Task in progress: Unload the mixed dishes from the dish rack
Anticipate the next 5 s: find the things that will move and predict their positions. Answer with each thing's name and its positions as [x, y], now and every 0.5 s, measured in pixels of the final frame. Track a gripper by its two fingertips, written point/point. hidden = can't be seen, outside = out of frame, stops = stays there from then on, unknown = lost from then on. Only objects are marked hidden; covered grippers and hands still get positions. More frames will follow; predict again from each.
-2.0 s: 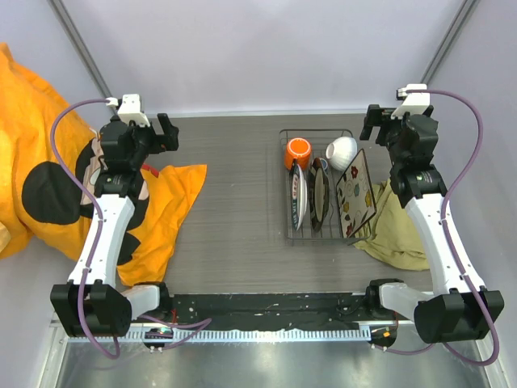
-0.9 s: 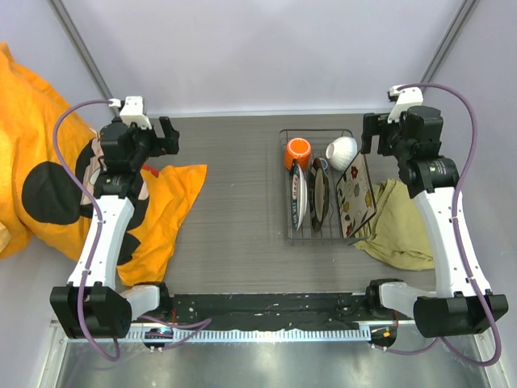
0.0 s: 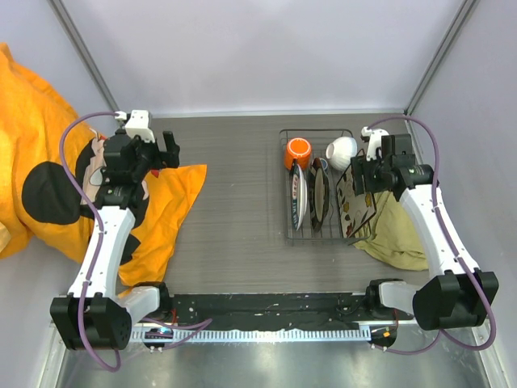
square floral plate: [356, 194] [356, 194] [356, 193] [360, 189] [351, 185] stops
robot's left gripper: [147, 145]/[178, 146] [147, 145]/[177, 147] [147, 145]/[177, 147] [147, 145]/[177, 146] [154, 145]/[184, 148] [159, 144]/[188, 149] [157, 142]/[185, 146] stops
robot's right gripper: [355, 187]/[376, 183] [360, 185]/[372, 183] [362, 182]/[374, 181] [372, 168]/[385, 166] [385, 140]/[385, 140] [368, 164]/[377, 162] [342, 166]/[361, 159] [340, 170]/[359, 163] [339, 181]/[355, 176] [342, 181]/[352, 178] [344, 181]/[353, 178]

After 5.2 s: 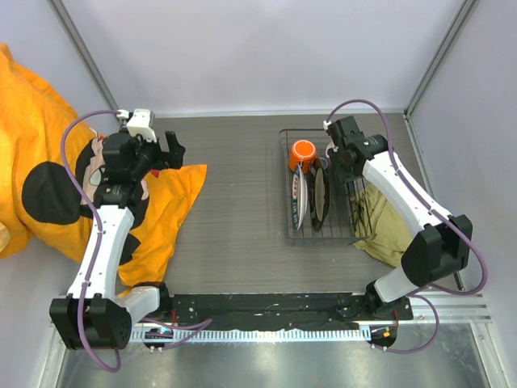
square floral plate: [349, 186] [353, 184] [354, 183] [352, 183] [355, 183] [361, 181] [361, 176] [359, 161] [359, 136] [346, 113] [320, 128]
robot's left gripper: [154, 145]/[183, 147] [153, 146]/[183, 148] [153, 146]/[182, 149] [153, 146]/[182, 149] [153, 146]/[182, 148] [152, 147]/[181, 148] [152, 147]/[181, 148] [157, 145]/[185, 147] [178, 137]/[201, 141] [191, 135]/[211, 139] [209, 126]/[226, 136]
robot's right gripper: [346, 180]/[354, 177] [351, 174]/[357, 171] [355, 165]/[356, 164] [354, 164]/[354, 164] [356, 162]/[356, 162] [367, 159]/[367, 159] [368, 156]/[368, 156] [367, 144]/[368, 144] [369, 124]/[369, 124] [362, 101]/[362, 101] [330, 102]/[330, 102]

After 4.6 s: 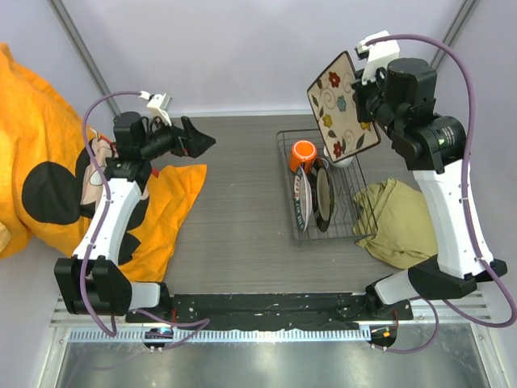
square floral plate: [343, 108] [314, 134] [286, 160] [275, 175] [272, 184] [273, 188] [272, 185] [263, 167] [253, 150] [243, 140] [231, 132]
robot's left gripper: [195, 135]/[215, 139] [211, 119]/[227, 133] [227, 125]/[238, 151] [243, 149]/[247, 174] [253, 174]/[253, 191] [256, 176]/[255, 184] [257, 181]/[256, 182] [254, 178]/[255, 180] [237, 151]/[238, 152] [218, 137]/[219, 136] [216, 134]/[216, 133]
robot's right gripper: [357, 95]/[358, 95] [319, 111]/[319, 111] [297, 139]/[298, 139] [281, 157]/[281, 157] [279, 160]/[279, 159] [279, 163]/[279, 163] [280, 164]/[280, 164] [279, 164]/[289, 145] [283, 162]/[295, 144] [292, 155]/[307, 138] [294, 156]/[310, 139]

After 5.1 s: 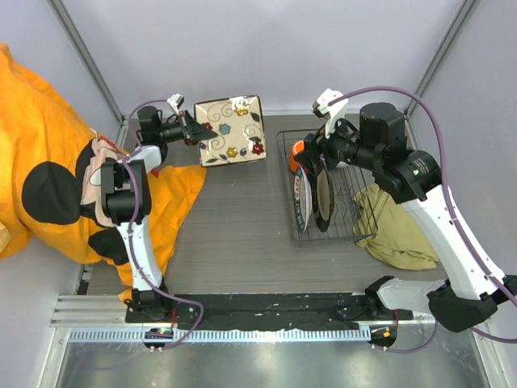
square floral plate: [230, 132] [230, 143] [234, 154] [237, 153] [236, 155] stops
robot's left gripper: [216, 134]/[216, 133] [216, 145]/[217, 143] [221, 157]/[222, 156] [224, 156]/[225, 154] [222, 161]/[226, 155] [220, 161]/[228, 154] [214, 160]/[227, 152] [212, 158]/[227, 152] [208, 157]/[225, 152] [202, 157]/[221, 154] [192, 162]/[214, 159]
robot's right gripper: [295, 156]/[310, 140] [296, 157]/[311, 141] [298, 158]/[313, 142] [301, 157]/[316, 142] [301, 159]/[316, 144] [304, 162]/[319, 147] [311, 173]/[327, 160] [314, 175]/[331, 163] [318, 182]/[336, 170] [320, 189]/[337, 178] [320, 190]/[336, 181]

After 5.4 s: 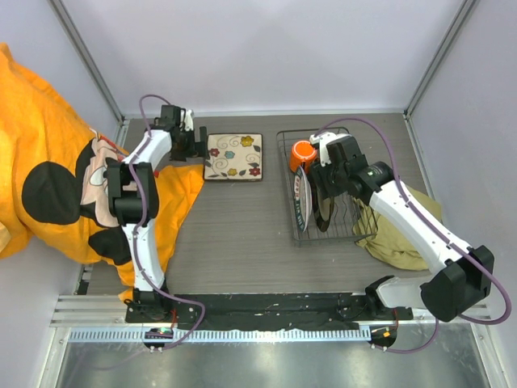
round beige plate with dark striped rim: [322, 195] [322, 195] [322, 195] [323, 195] [326, 197] [326, 196] [326, 190] [327, 181] [324, 173] [314, 170] [305, 177]
round white plate with patterned rim: [303, 198] [303, 198] [303, 198] [303, 199] [302, 204] [296, 209] stops
orange mug: [303, 156] [303, 156] [303, 156] [302, 156] [299, 158] [295, 161] [292, 162] [292, 162] [292, 162] hidden hidden
robot's left gripper: [186, 160]/[209, 157] [183, 156]/[206, 154] [182, 158]/[205, 155] [180, 155]/[204, 153] [180, 155]/[204, 153] [180, 155]/[204, 153] [180, 156]/[204, 153] [185, 155]/[208, 154] [206, 139]/[226, 146] [248, 134]/[260, 154] [266, 136]/[274, 160]
robot's right gripper: [321, 190]/[335, 183] [323, 186]/[334, 182] [323, 182]/[333, 178] [322, 178]/[332, 173] [327, 172]/[328, 172] [325, 172]/[326, 172] [324, 164]/[325, 164] [329, 152]/[329, 151] [327, 146]/[327, 146] [314, 140]/[314, 139] [302, 149]/[303, 149]

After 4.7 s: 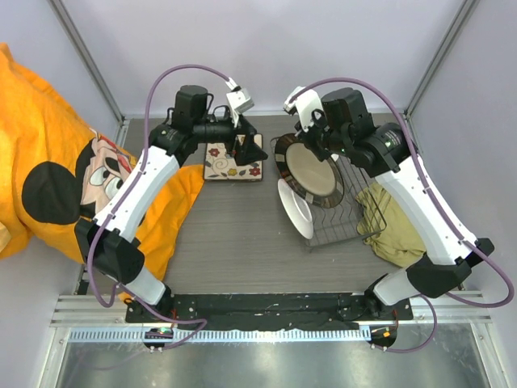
round beige plate with dark striped rim: [309, 171] [303, 180] [300, 185] [300, 190] [299, 192] [279, 161] [252, 126] [229, 126] [228, 139] [229, 146] [232, 150]
robot's left gripper: [258, 133]/[268, 156] [269, 140]/[275, 163] [280, 161]/[281, 175] [283, 172]/[283, 174] [280, 177]/[280, 178] [263, 153]/[263, 154] [228, 124]/[229, 123] [211, 130]/[212, 129] [210, 143]/[211, 142] [211, 150]/[212, 150] [215, 156]/[217, 153]
robot's right gripper: [307, 143]/[308, 142] [300, 152]/[300, 151] [296, 156]/[297, 155] [299, 161]/[299, 161] [297, 157]/[306, 141] [304, 153]/[320, 133] [312, 147]/[331, 129] [311, 151]/[330, 134] [313, 153]/[332, 136] [313, 156]/[332, 139] [310, 173]/[327, 156]

